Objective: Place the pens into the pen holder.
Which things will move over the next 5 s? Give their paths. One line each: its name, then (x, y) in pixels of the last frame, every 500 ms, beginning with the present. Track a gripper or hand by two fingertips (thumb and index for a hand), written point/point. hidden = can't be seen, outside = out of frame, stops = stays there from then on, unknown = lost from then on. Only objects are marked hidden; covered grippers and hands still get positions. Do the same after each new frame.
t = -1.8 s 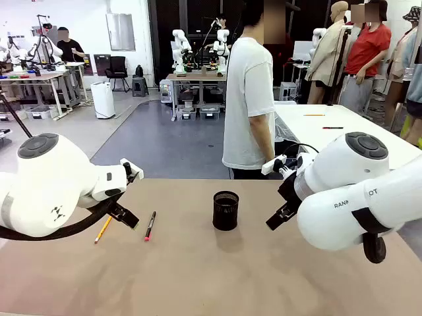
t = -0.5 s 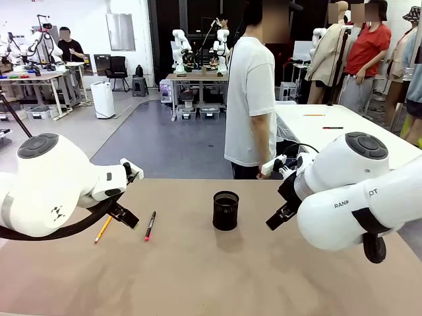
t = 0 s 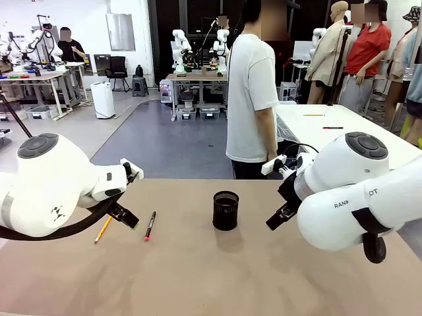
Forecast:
robot's left gripper: (134, 227)/(113, 213) (135, 227)/(114, 213) (138, 230)/(123, 215) (135, 227)/(121, 212) (136, 228)/(122, 213) (135, 208)/(127, 193) (117, 183)/(112, 169) (105, 171)/(98, 160) (107, 170)/(99, 159) (106, 166)/(99, 155) (108, 156)/(100, 146)
robot's right gripper: (290, 211)/(270, 227) (291, 211)/(271, 227) (307, 205)/(287, 226) (309, 207)/(288, 227) (307, 208)/(286, 228) (283, 196)/(263, 213) (300, 160)/(286, 173) (321, 150)/(311, 160) (326, 150)/(316, 161) (324, 148)/(315, 159) (319, 139)/(313, 149)

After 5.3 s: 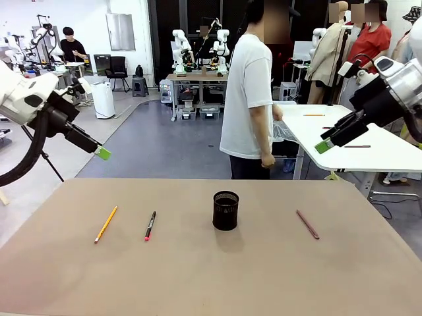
yellow pencil: (315, 115) (315, 115) (313, 107) (305, 105) (298, 108) (304, 112) (300, 115) (304, 109) (299, 106) (293, 101) hidden
black pen with red end: (333, 128) (333, 128) (333, 128) (333, 128) (333, 128) (333, 128) (329, 124) (309, 106) (299, 105) (293, 100) hidden
hand on the left: (275, 163)/(271, 167) (270, 163)/(266, 167) (282, 141)/(282, 146) (293, 120)/(295, 125) (301, 109)/(304, 113) (308, 111)/(312, 114) (302, 113)/(304, 117) (307, 109)/(310, 111) (303, 106)/(306, 109) (324, 118)/(326, 122) (344, 144)/(346, 146)
hand on the right: (278, 119)/(282, 118) (305, 113)/(310, 114) (305, 108)/(310, 107) (301, 106)/(306, 105) (296, 109)/(300, 109) (306, 114)/(311, 115) (323, 122)/(328, 122) (304, 106)/(308, 106) (295, 104)/(299, 105) (295, 101)/(297, 105) (286, 106)/(284, 111)
robot's left gripper: (107, 157)/(100, 147) (108, 157)/(100, 147) (108, 157)/(100, 147) (110, 165)/(96, 154) (109, 190)/(89, 179) (114, 198)/(93, 189) (113, 199)/(92, 189) (110, 210)/(87, 199) (123, 217)/(99, 210) (125, 213)/(102, 209) (125, 213)/(102, 209)

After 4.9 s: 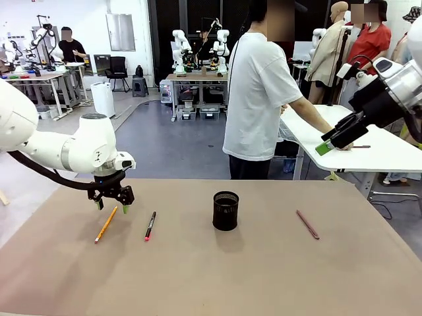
yellow pencil: (106, 224) (106, 224) (106, 224) (103, 226) (111, 217) (116, 194) (121, 167) (119, 145) (107, 132) stops
yellow pencil: hidden hidden (285, 111) (287, 107) (276, 111) (267, 120) (259, 129) (258, 135) (268, 138) (255, 139) (237, 157)
black pen with red end: hidden hidden (287, 110) (287, 107) (276, 111) (253, 125) (226, 141) (213, 165) (219, 201) (222, 203) (224, 205)
pinkish-brown pen: (357, 147) (330, 136) (288, 111) (288, 108) (278, 111) (268, 119) (259, 128) (258, 135) (268, 138) (255, 139) (254, 142)
hand on the left: (348, 146)/(351, 148) (326, 133)/(326, 138) (289, 111)/(291, 117) (291, 108)/(293, 112) (282, 110)/(285, 114) (255, 119)/(257, 124) (224, 130)/(224, 136) (208, 151)/(207, 157) (217, 186)/(213, 191) (233, 157)/(233, 161) (232, 152)/(234, 157)
hand on the right: (286, 106)/(284, 111) outside (282, 110)/(286, 113) (284, 107)/(288, 109) (275, 108)/(278, 112) (266, 117)/(267, 121) (257, 126)/(256, 132) (256, 134)/(254, 140) (267, 137)/(265, 145) (256, 139)/(252, 146) (255, 142)/(251, 148)
robot's left gripper: (125, 213)/(102, 209) (123, 214)/(101, 211) (119, 214)/(107, 212) (113, 214)/(111, 213) (120, 212)/(119, 212) (135, 173)/(134, 173) (139, 139)/(139, 139) (124, 125)/(125, 125) (108, 112)/(109, 112) stops

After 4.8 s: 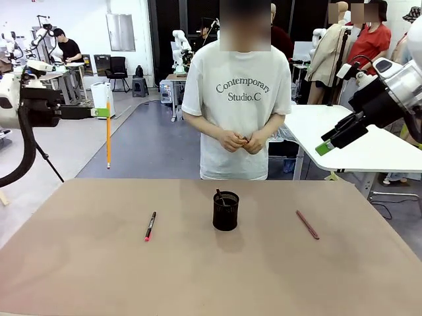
yellow pencil: (247, 140) (222, 182) (218, 200) stops
pinkish-brown pen: (247, 140) (264, 145) (265, 148) (251, 147) (234, 168) (222, 192) (222, 200) (223, 207) stops
hand on the left: (242, 139)/(245, 143) (217, 172)/(217, 177) (215, 177)/(202, 187) (239, 150)/(233, 155) (230, 157)/(228, 162) (217, 172)/(215, 177) (225, 171)/(221, 175) (228, 171)/(222, 175) (210, 175)/(205, 180) (194, 175)/(190, 180) (185, 172)/(183, 176)
hand on the right: (249, 140)/(244, 146) (264, 144)/(262, 152) (264, 147)/(262, 154) (252, 145)/(247, 150) (262, 153)/(263, 160) (275, 163)/(282, 171) (274, 171)/(280, 177) (272, 177)/(277, 181) (269, 175)/(272, 179) (262, 173)/(264, 177) (255, 172)/(255, 176)

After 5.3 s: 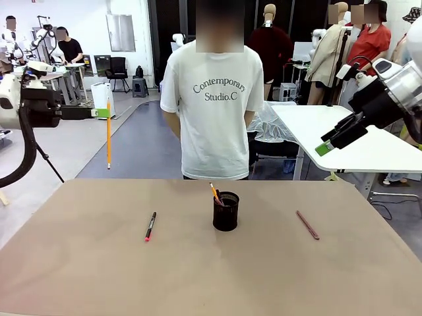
yellow pencil: (108, 134) (108, 133) (108, 133) (108, 133) (123, 134) (184, 149) (220, 155) (218, 157) (233, 174) (231, 172) (224, 203)
robot's left gripper: (109, 113)/(109, 113) (109, 113)/(109, 113) (109, 113)/(109, 113) (109, 113)/(109, 113) (123, 115)/(124, 114) (185, 132)/(185, 131) (220, 138)/(220, 137) (219, 140)/(219, 139) (234, 159)/(234, 157) (232, 156)/(232, 155) (231, 160)/(227, 152)

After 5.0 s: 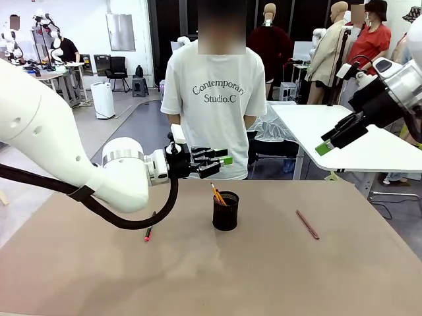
robot's left gripper: (231, 160)/(227, 152) (228, 162)/(220, 147) (228, 163)/(219, 147) (213, 164)/(205, 146) (186, 176)/(177, 159) (175, 200)/(168, 184) (176, 200)/(169, 185) (154, 209)/(143, 191) (145, 219)/(129, 200) (154, 218)/(135, 204) (158, 215)/(134, 210)

